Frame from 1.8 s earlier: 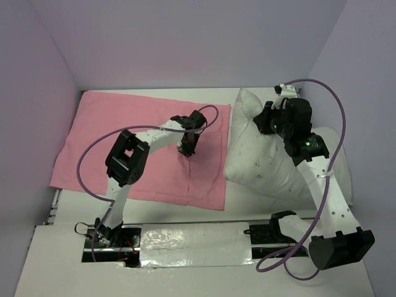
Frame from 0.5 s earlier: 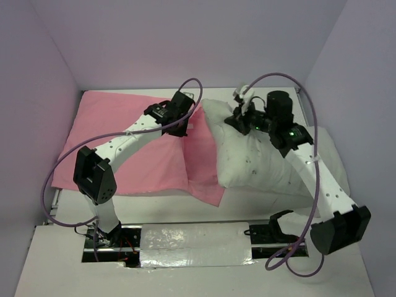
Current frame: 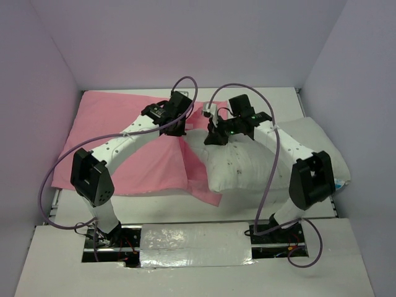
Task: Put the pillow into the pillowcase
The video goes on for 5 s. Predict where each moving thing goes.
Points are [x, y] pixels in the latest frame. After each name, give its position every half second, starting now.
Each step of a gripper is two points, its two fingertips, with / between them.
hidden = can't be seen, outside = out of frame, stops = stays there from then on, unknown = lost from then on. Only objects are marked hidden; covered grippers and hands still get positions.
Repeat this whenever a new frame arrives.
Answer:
white pillow: [269, 157] [261, 148] [253, 142] [250, 138] [251, 137] [247, 131] [243, 126] stops
pink pillowcase: [142, 146] [142, 145] [140, 143] [140, 143] [140, 144] [139, 142] [138, 139] stops
robot's left gripper: [179, 133]/[179, 133] [180, 133]/[180, 133] [180, 132]/[180, 132] [174, 133]/[174, 133] [167, 124]/[167, 124] [175, 121]/[175, 121] [178, 128]/[178, 128] [174, 129]/[174, 129] [173, 127]/[173, 127] [171, 127]/[171, 127] [169, 128]/[169, 128]
robot's right gripper: [204, 143]/[204, 142] [192, 133]/[192, 133] [192, 110]/[193, 109] [188, 114]/[189, 114] [189, 126]/[189, 125] [179, 129]/[179, 129] [176, 105]/[177, 105] [177, 113]/[188, 103] [193, 134]/[200, 115] [188, 163]/[188, 141] [185, 164]/[184, 143]

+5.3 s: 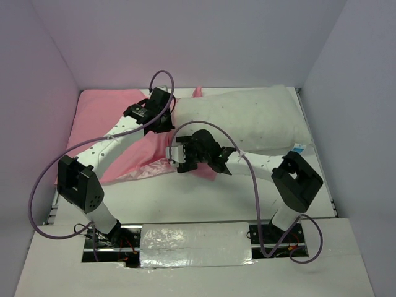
white pillow: [240, 124] [239, 122] [227, 123] [229, 124] [229, 123] [230, 123] [230, 123] [230, 123] [230, 123] [229, 123] [227, 125]
pink pillowcase: [137, 136] [137, 136] [130, 134] [128, 132] [128, 133] stops
robot's left gripper: [169, 128]/[169, 128] [169, 127]/[169, 127] [165, 120]/[165, 120] [164, 118]/[164, 118] [172, 116]/[172, 116] [170, 121]/[171, 121] [162, 109]/[183, 107] [164, 103]/[178, 103] [165, 104]/[173, 105] [170, 103]/[170, 103] [176, 95]/[176, 95]
robot's right gripper: [182, 161]/[181, 142] [179, 133]/[179, 133] [163, 122]/[163, 122] [162, 126]/[162, 126] [156, 127]/[158, 126] [178, 126]/[188, 124] [207, 111]/[222, 106] [200, 98]/[213, 84] [190, 102]/[200, 89] [192, 107]/[192, 106] [193, 107]/[193, 107]

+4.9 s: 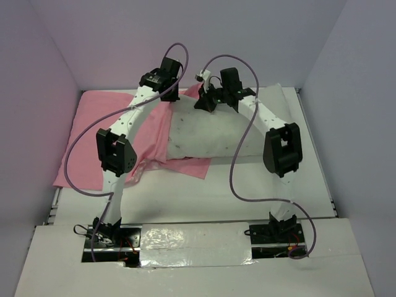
white pillow: [228, 124] [224, 128] [231, 131] [236, 130] [239, 130] [239, 130] [236, 131] [234, 132] [233, 135] [243, 134] [242, 134]
pink pillowcase: [129, 135] [133, 134] [135, 135] [140, 133] [139, 132] [139, 132] [138, 135] [137, 137] [136, 143] [140, 155] [139, 155]
robot's left gripper: [173, 100]/[173, 100] [186, 91]/[186, 91] [186, 115]/[189, 116] [171, 122]/[192, 124] [148, 159]/[169, 157] [156, 158]/[169, 154] [161, 151]/[161, 151] [185, 144]/[185, 144] [201, 158]/[201, 158] [201, 162]/[201, 162] [196, 160]/[196, 160]
robot's right gripper: [194, 107]/[194, 107] [187, 102]/[187, 102] [201, 102]/[201, 102] [199, 103]/[214, 97] [185, 146]/[191, 124] [185, 155]/[188, 134] [188, 140]/[191, 132] [177, 116]/[177, 116] [175, 132]/[175, 132] [189, 132]/[205, 126] [221, 155]/[233, 136]

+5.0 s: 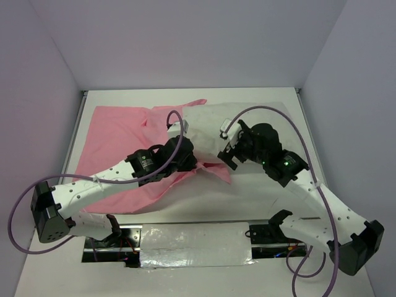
white pillow: [243, 134] [232, 133] [225, 139] [218, 146] [211, 152] [209, 153] [209, 152] [208, 151] [220, 154] [229, 166] [230, 169]
pink pillowcase: [139, 155] [134, 153] [130, 163] [126, 172] [122, 182] [122, 183] [123, 184] [121, 181] [128, 152] [134, 151] [133, 159]
robot's left gripper: [196, 160]/[196, 160] [190, 154]/[190, 154] [195, 152]/[195, 152] [186, 160]/[199, 159] [185, 143]/[207, 143] [137, 136]/[157, 130] [130, 141]/[146, 137] [144, 133]/[144, 133] [165, 102]/[165, 102] [169, 125]/[169, 125] [167, 128]/[167, 128]
robot's right gripper: [221, 155]/[233, 136] [210, 152]/[212, 146] [190, 137]/[190, 137] [193, 161]/[198, 154] [199, 152]/[210, 135] [190, 114]/[204, 99] [176, 114]/[186, 98] [177, 133]/[177, 132] [193, 112]/[193, 112] [194, 130]/[201, 119] [189, 124]/[197, 108]

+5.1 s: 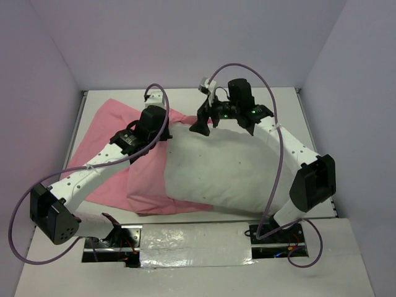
white pillow: [230, 170] [228, 172] [228, 172] [228, 172] [228, 172] [226, 171] [234, 171] [233, 163] [231, 161] [225, 159] [219, 160]
pink pillowcase: [133, 160] [133, 160] [133, 160] [133, 160] [133, 160] [138, 149] [155, 125] [160, 123] [160, 124] [159, 123] [189, 100]
robot's left gripper: [167, 128]/[167, 128] [169, 128]/[169, 128] [162, 110]/[174, 109] [167, 140]/[179, 142] [163, 143]/[163, 143] [183, 119]/[183, 119] [200, 135]/[200, 135] [199, 121]/[199, 121] [201, 118]/[201, 118] [202, 119]/[202, 119] [215, 113]/[215, 113]
robot's right gripper: [189, 129]/[197, 113] [191, 146]/[191, 146] [193, 142]/[193, 142] [194, 141]/[194, 141] [193, 142]/[193, 142] [184, 133]/[184, 133] [198, 106]/[198, 106] [212, 117]/[228, 118] [215, 143]/[227, 126] [206, 138]/[206, 138] [197, 121]/[197, 121]

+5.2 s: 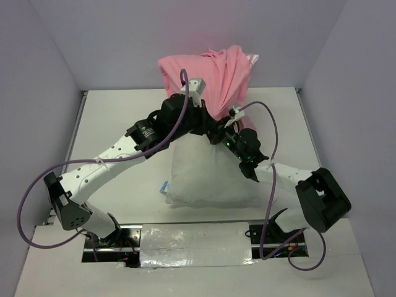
white pillow: [217, 161] [222, 169] [221, 168] [221, 168] [226, 167] [230, 166] [226, 166] [227, 166] [225, 160] [222, 141] [220, 122]
pink pillowcase: [210, 85] [210, 103] [211, 103] [211, 103] [215, 105] [218, 108] [216, 108] [215, 108] [203, 106] [169, 108] [141, 126]
robot's left gripper: [216, 123]/[216, 123] [205, 140]/[222, 142] [149, 126]/[168, 120] [125, 132]/[139, 123] [133, 132]/[147, 126] [173, 134]/[185, 138] [173, 115]/[186, 121] [178, 110]/[189, 119] [189, 124]/[189, 124] [185, 135]/[185, 135] [190, 135]/[190, 135]
robot's right gripper: [202, 123]/[202, 123] [220, 134]/[221, 134] [210, 131]/[229, 126] [167, 138]/[187, 128] [197, 149]/[197, 149] [205, 127]/[205, 127] [207, 127]/[207, 127] [209, 126]/[209, 126] [209, 123]/[209, 123] [201, 99]/[201, 99] [187, 110]/[187, 110]

